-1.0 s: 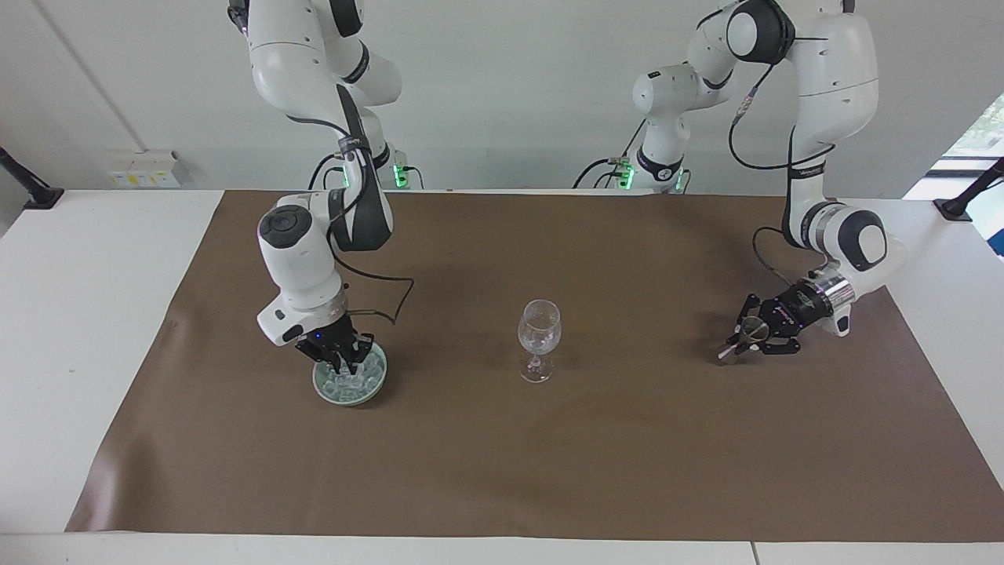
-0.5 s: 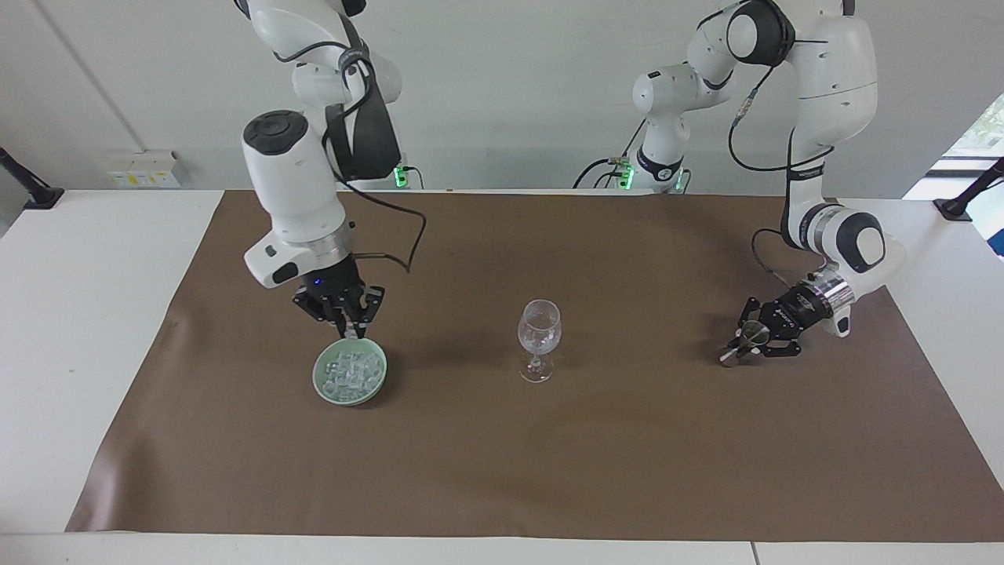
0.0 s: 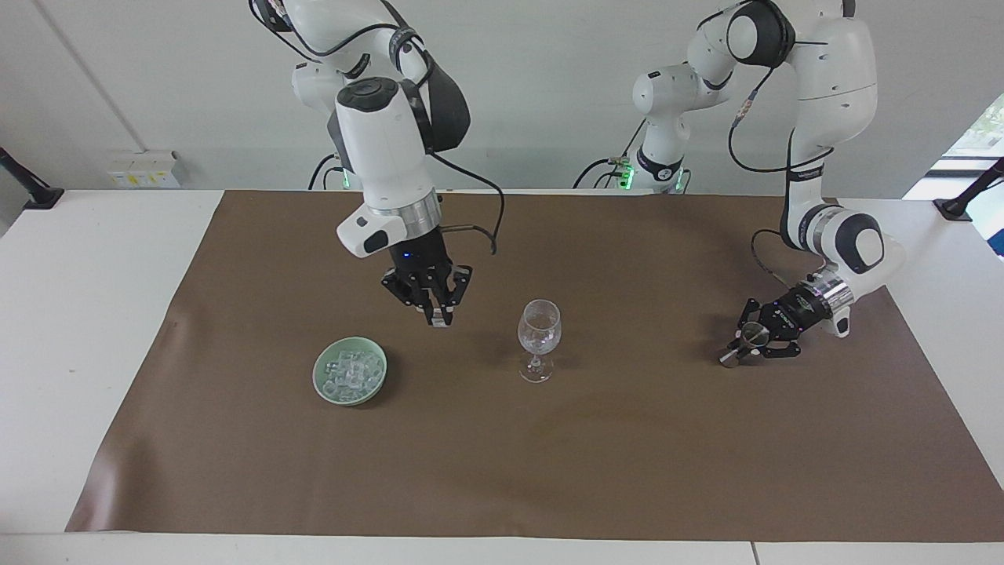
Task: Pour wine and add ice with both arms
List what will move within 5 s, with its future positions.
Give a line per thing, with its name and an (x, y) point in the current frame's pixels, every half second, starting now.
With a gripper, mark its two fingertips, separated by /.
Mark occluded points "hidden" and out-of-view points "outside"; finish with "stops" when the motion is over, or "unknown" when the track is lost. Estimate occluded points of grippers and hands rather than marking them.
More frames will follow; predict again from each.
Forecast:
clear ice cube: (439, 320) (499, 303) (526, 304) (543, 304) (540, 307) (537, 309) (538, 309) (539, 310) (539, 312) (538, 312) (539, 321)
robot's left gripper: (739, 358)/(732, 349) (749, 365)/(727, 339) (771, 363)/(741, 328) (813, 352)/(785, 316) (839, 332)/(818, 301) (854, 312)/(844, 286) (855, 285)/(870, 272) (835, 247)/(875, 244) (795, 224)/(848, 225) (781, 219)/(837, 222) (777, 216)/(833, 219)
robot's right gripper: (432, 322)/(446, 322) (494, 305)/(507, 305) (519, 306)/(532, 307) (539, 307)/(552, 308) (536, 311)/(548, 313) stops

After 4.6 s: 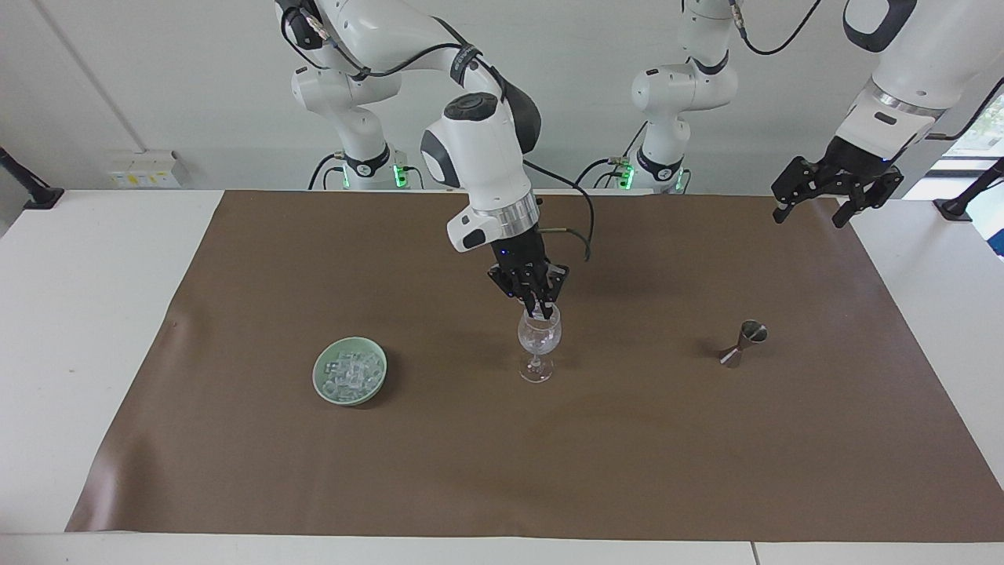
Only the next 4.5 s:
clear ice cube: (538, 312) (540, 325) (541, 337) stops
robot's right gripper: (534, 315)/(548, 316) (533, 314)/(550, 316) (506, 302)/(524, 305) (387, 265)/(414, 266) (263, 214)/(318, 215) (237, 202)/(292, 201) (237, 202)/(293, 201) (225, 201)/(280, 201) (207, 199)/(262, 199) (211, 200)/(266, 200)

